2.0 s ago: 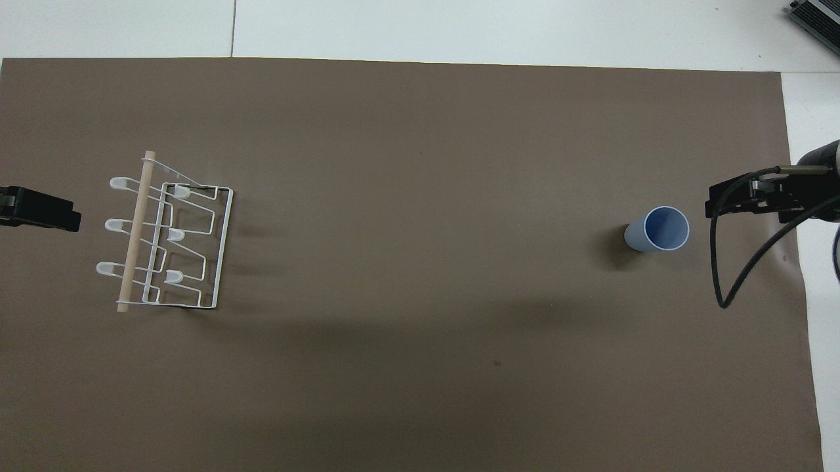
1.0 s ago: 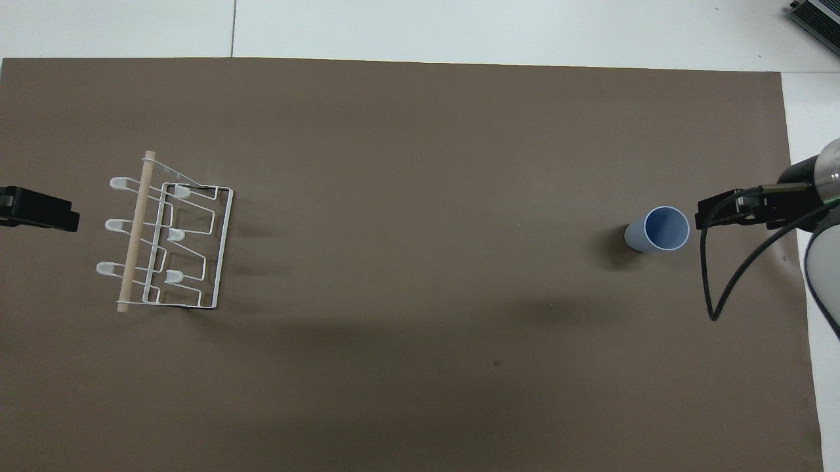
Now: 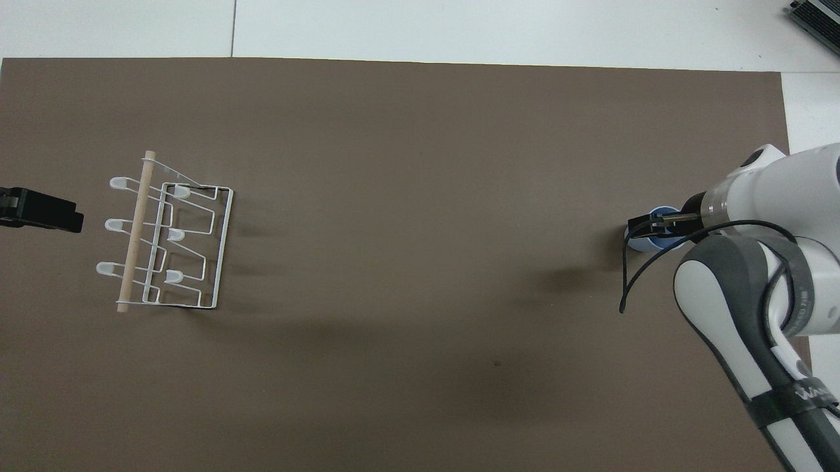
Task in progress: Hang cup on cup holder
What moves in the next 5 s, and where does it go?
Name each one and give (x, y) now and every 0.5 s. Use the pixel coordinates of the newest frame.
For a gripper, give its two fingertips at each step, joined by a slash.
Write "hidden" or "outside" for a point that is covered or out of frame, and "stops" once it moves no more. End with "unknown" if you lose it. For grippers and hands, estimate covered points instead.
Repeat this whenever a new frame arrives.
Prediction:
blue plastic cup: (658, 229) (658, 229) (658, 229) (658, 229) (658, 229) (658, 229) (667, 230) (692, 230) (724, 229) (752, 238) (762, 239)
robot's left gripper: (72, 221)/outside (74, 221)/outside (75, 222)/outside (74, 222)/outside (72, 222)/outside (72, 222)/outside (73, 222)/outside (80, 223)/(0, 222) (83, 227)/(3, 226) stops
robot's right gripper: (685, 230)/(633, 231) (667, 223)/(621, 225) (662, 226)/(617, 228) (655, 231)/(613, 233) (647, 233)/(617, 234) (641, 229)/(639, 230) (644, 230)/(641, 230) (681, 216)/(678, 216) (712, 215)/(709, 215) (736, 237)/(733, 238) (751, 242)/(748, 243)

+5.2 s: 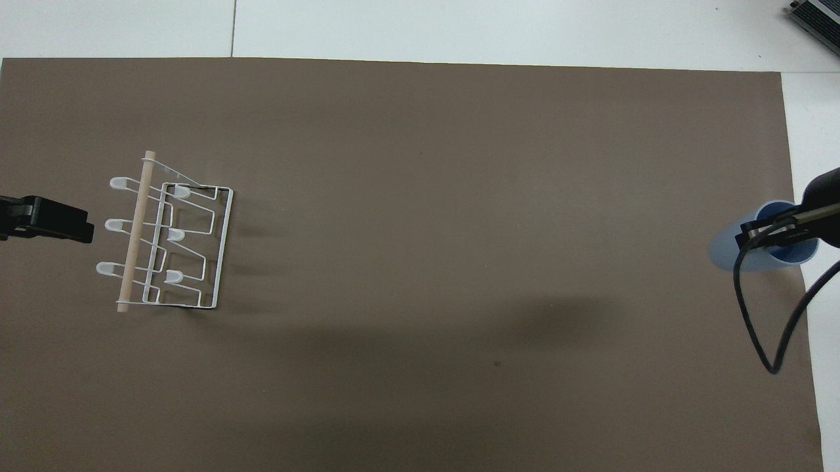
blue plastic cup: (764, 237) (708, 234) (636, 237) (576, 245) (522, 253) (467, 249) (402, 251) (389, 251) (383, 250) stops
robot's left gripper: (83, 232)/(4, 230) (84, 232)/(4, 230) (84, 232)/(4, 230) (92, 237)/(13, 235) (132, 252)/(55, 243) (192, 277)/(131, 243) (249, 281)/(212, 217) (278, 267)/(254, 191) (305, 272)/(289, 191) (356, 273)/(342, 192) (370, 272)/(355, 194)
robot's right gripper: (747, 242)/(744, 242) (693, 241)/(690, 242) (625, 236)/(623, 236) (551, 229)/(549, 228) (516, 233)/(514, 231) (471, 221)/(468, 218) (404, 219)/(402, 215) (397, 220)/(395, 217) (387, 216)/(386, 212) stops

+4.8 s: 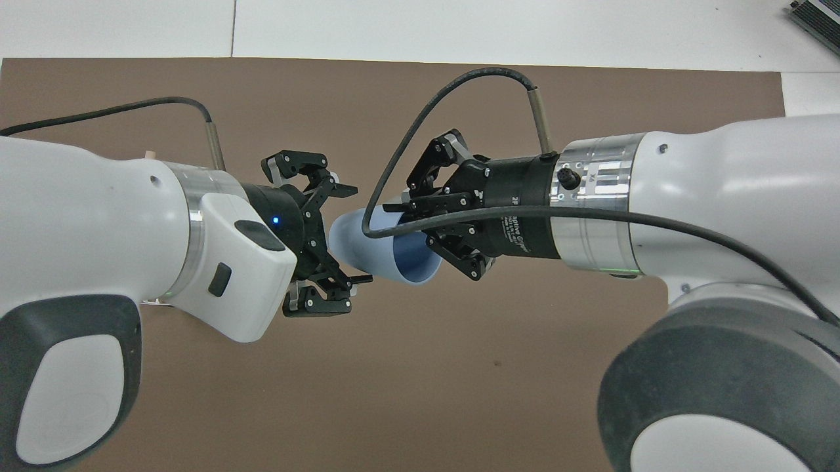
blue plastic cup: (385, 245) (386, 245) (387, 240) (384, 238) (364, 226) (309, 200) (238, 185) (163, 172) hidden (115, 154) (126, 167)
robot's left gripper: (362, 272)/(348, 193) (379, 274)/(365, 197) (384, 270)/(373, 206) (381, 269)/(371, 206) (365, 264)/(354, 203) (303, 233)/(289, 174) (221, 215)/(209, 157) (131, 193)/(122, 135) (110, 172)/(102, 119) (115, 177)/(115, 127) (118, 188)/(124, 140)
robot's right gripper: (390, 211)/(389, 208) (389, 211)/(388, 207) (392, 210)/(390, 206) (393, 220)/(385, 198) (394, 223)/(384, 194) (397, 221)/(387, 191) (435, 208)/(420, 185) (504, 185)/(485, 173) (561, 197)/(538, 194) (612, 215)/(588, 217) (635, 230)/(611, 233)

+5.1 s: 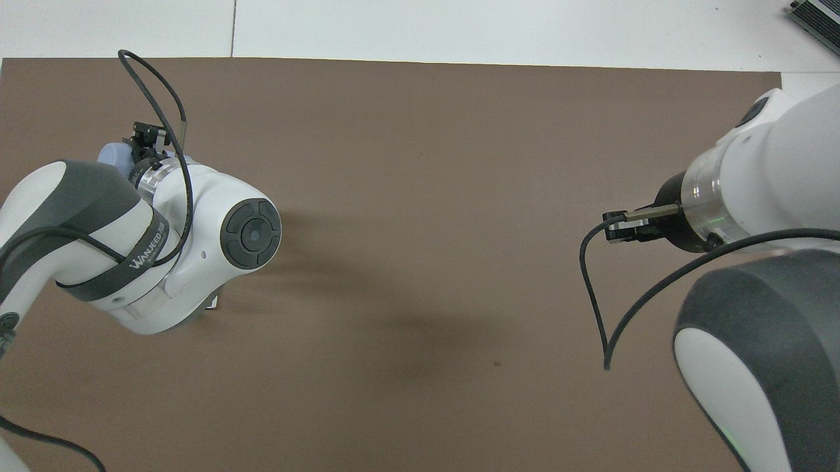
blue plastic cup: (127, 169) (129, 172) (133, 177) hidden hidden hidden (206, 202) stops
robot's left gripper: (121, 190)/(127, 142) (122, 192)/(128, 144) (124, 196)/(132, 150) (120, 204)/(128, 146) (128, 221)/(116, 160) (177, 235)/(128, 187) (135, 225)/(63, 193) (74, 222)/outside (69, 238)/outside (56, 227)/outside (69, 212)/outside
robot's right gripper: (640, 231)/(615, 234) (662, 236)/(637, 240) (718, 230)/(692, 235) (742, 230)/(713, 237) (761, 230)/(721, 240) (770, 231)/(716, 241) (783, 231)/(707, 239) (783, 232)/(707, 240) (784, 233)/(708, 241) (790, 233)/(714, 240) (790, 234)/(714, 240)

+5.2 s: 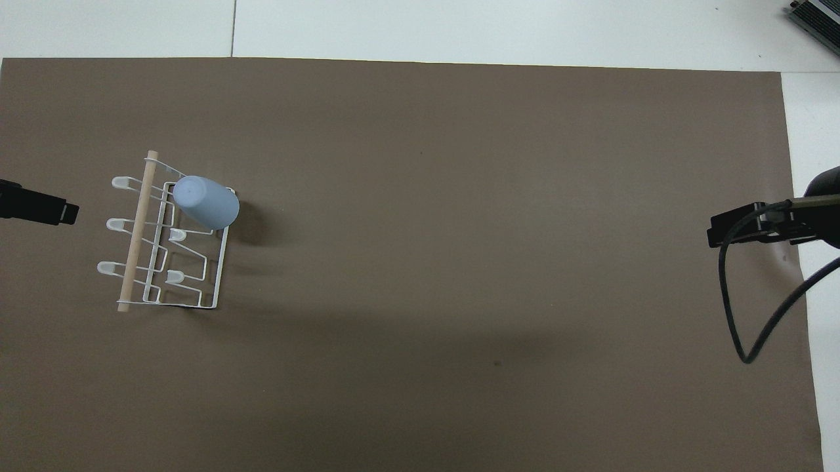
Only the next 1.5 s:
robot's left gripper: (67, 212)/outside (45, 213)/outside stops

